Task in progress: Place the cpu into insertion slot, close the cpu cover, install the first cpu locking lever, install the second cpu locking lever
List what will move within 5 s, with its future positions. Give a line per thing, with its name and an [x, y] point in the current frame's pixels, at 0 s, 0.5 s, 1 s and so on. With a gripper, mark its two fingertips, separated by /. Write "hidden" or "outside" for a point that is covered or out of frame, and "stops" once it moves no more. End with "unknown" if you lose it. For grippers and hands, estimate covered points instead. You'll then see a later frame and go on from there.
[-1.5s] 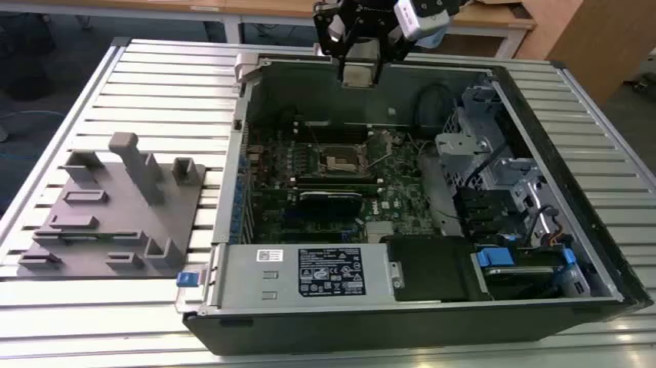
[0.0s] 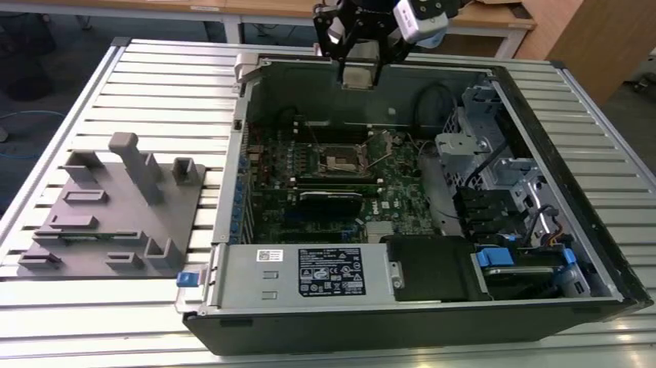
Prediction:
silver CPU chip: [358, 78] [357, 80] [357, 82] [357, 84] [356, 85] [356, 87] [356, 88] [355, 91] stops
gripper: [370, 92]/[341, 91] [369, 93]/[341, 91] [369, 95]/[340, 94] [369, 98]/[340, 96] [368, 100]/[340, 99] [368, 100]/[340, 99] [368, 100]/[340, 99] [367, 103]/[339, 102] stops

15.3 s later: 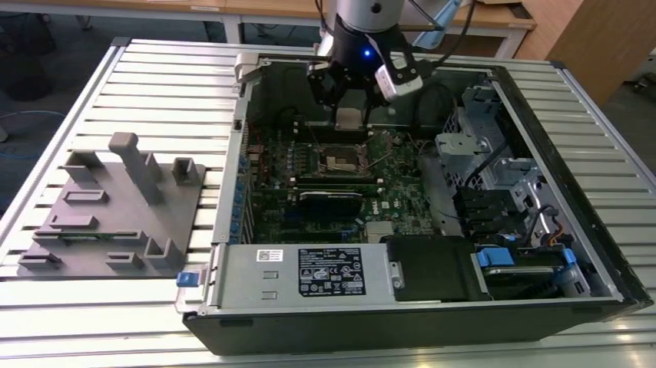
silver CPU chip: [348, 119] [348, 121] [347, 123] [346, 124] [345, 125] [345, 126] [345, 127] stops

